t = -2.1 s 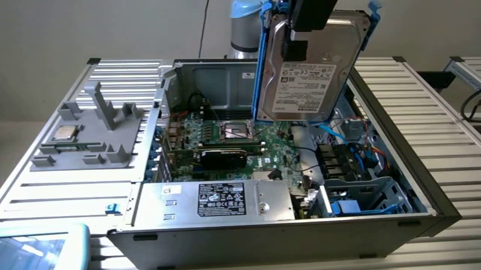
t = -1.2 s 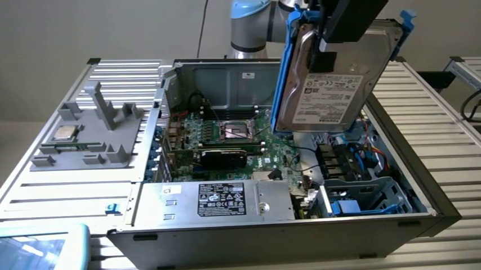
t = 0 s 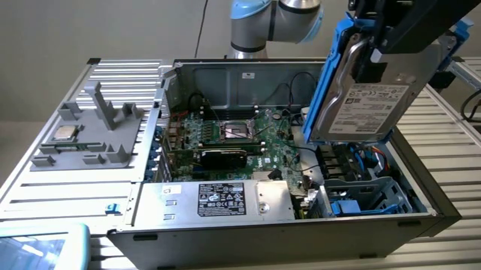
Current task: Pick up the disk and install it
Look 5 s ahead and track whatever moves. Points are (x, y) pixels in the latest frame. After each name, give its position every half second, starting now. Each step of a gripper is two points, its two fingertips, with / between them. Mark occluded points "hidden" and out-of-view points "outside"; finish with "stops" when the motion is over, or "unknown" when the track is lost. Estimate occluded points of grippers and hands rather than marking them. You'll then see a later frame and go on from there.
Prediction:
hard disk in blue caddy: (374, 85) (392, 85) (405, 85) (414, 86) (415, 87) (416, 88) (417, 89) (418, 90) (418, 96) (417, 105) (415, 114)
gripper: (353, 63)/(363, 79) (372, 63)/(383, 79) (390, 63)/(403, 79) (398, 63)/(411, 79) (398, 63)/(411, 79) (398, 63)/(411, 79) (398, 63)/(411, 79) (399, 65)/(413, 81) (404, 72)/(418, 88) (405, 82)/(419, 100) (401, 90)/(414, 108)

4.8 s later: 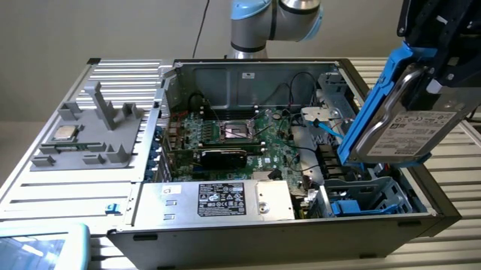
hard disk in blue caddy: (416, 110) (414, 121) (410, 129) (407, 137) (403, 140) (400, 144) (396, 148) (393, 151) (392, 152) stops
gripper: (402, 87)/(416, 104) (401, 97)/(414, 115) (399, 106)/(412, 125) (396, 114)/(408, 133) (393, 120)/(405, 139) (390, 125)/(401, 144) (387, 128)/(398, 147) (385, 128)/(397, 146) (384, 130)/(396, 148) (382, 132)/(394, 151) (380, 131)/(392, 149)

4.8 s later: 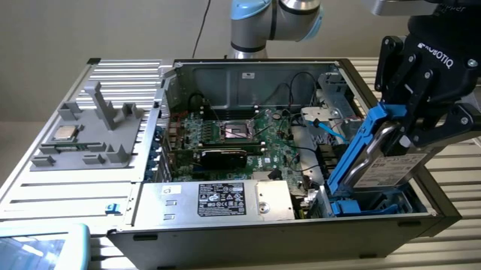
gripper: (381, 132)/(393, 150) (380, 131)/(391, 149) (379, 132)/(391, 150) (378, 134)/(389, 152) (377, 136)/(388, 154) (376, 138)/(387, 156) stops

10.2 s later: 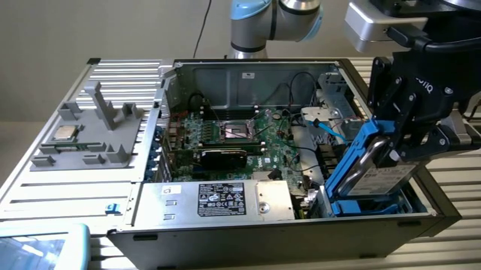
hard disk in blue caddy: (383, 165) (382, 166) (381, 167) (380, 168) (375, 176) (368, 186) (360, 196) (356, 202) stops
gripper: (374, 144)/(384, 162) (373, 145)/(383, 163) (372, 147)/(382, 164) (372, 148)/(381, 165) (371, 149)/(381, 166) (371, 149)/(381, 167) (370, 146)/(383, 169) (374, 146)/(387, 169) (379, 145)/(392, 168) stops

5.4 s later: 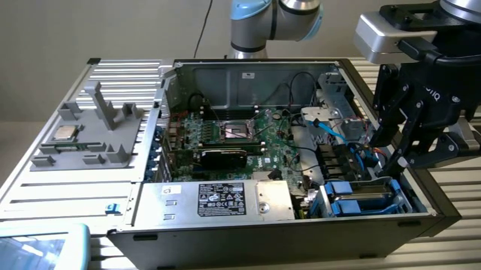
gripper: (379, 145)/(392, 168) (379, 145)/(393, 168) (380, 143)/(397, 170) (395, 142)/(413, 169) (407, 140)/(425, 166) (402, 139)/(420, 165) (397, 138)/(413, 164) (394, 138)/(410, 163) (391, 134)/(406, 159) (386, 129)/(400, 151) (386, 131)/(400, 153)

